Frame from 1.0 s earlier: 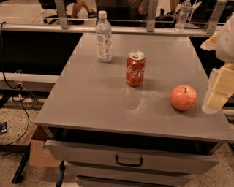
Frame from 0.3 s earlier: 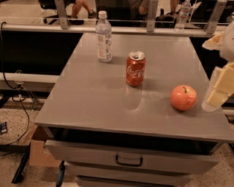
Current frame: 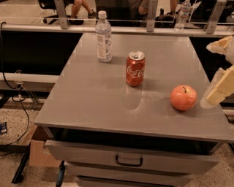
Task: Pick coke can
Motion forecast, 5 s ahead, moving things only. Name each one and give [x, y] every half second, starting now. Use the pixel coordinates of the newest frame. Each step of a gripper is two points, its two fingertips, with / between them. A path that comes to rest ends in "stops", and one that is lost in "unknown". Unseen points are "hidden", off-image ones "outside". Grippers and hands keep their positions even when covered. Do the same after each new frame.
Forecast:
red Coca-Cola can: [136, 69] [136, 69] [136, 69] [136, 69] [136, 69] [136, 69] [136, 69] [136, 69] [135, 69] [133, 62] [130, 51]
robot gripper: [203, 104]/[208, 47] [185, 90]/[199, 41] [176, 83]/[191, 39] [170, 81]/[184, 39] [164, 78]/[177, 39] [152, 82]/[165, 45] [140, 85]/[153, 50] [131, 81]/[144, 51] [125, 73]/[134, 56] [123, 66]/[132, 48] [120, 54]/[129, 37]

